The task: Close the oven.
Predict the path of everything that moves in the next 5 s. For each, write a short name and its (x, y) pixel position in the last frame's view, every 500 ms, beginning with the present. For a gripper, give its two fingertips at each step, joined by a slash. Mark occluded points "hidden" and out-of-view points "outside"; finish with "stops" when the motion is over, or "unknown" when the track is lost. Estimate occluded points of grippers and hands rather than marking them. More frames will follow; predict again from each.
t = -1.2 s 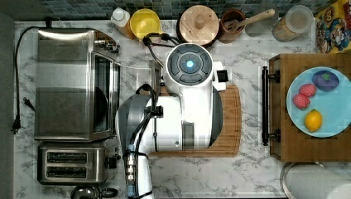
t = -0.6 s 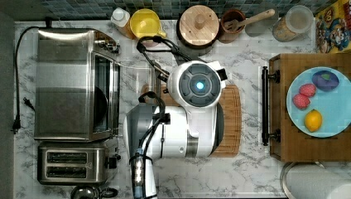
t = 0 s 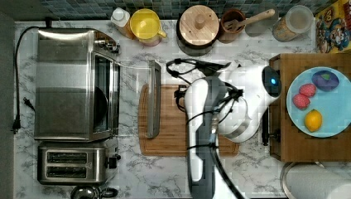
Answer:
toaster oven glass door: (138, 99) (138, 99) (138, 99) (138, 99) (138, 99) (137, 99) (137, 99) (137, 99) (135, 99) (125, 97) (109, 95)
gripper: (187, 94)/(183, 93) (198, 102)/(195, 101) (183, 95)/(179, 94) (169, 105)/(165, 105) (171, 106)/(168, 105) (162, 103)/(158, 102) (161, 104)/(158, 103) (160, 104)/(157, 103) (155, 102)/(151, 102) (135, 98)/(130, 98) (109, 101)/(104, 102)

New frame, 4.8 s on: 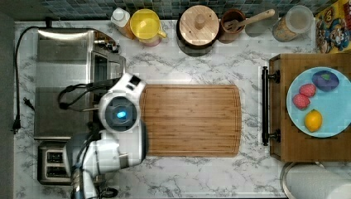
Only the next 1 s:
toaster oven glass door: (116, 96) (103, 95) (102, 95)
gripper: (117, 98)/(112, 99) (97, 99)/(93, 100) (90, 103)/(85, 104)

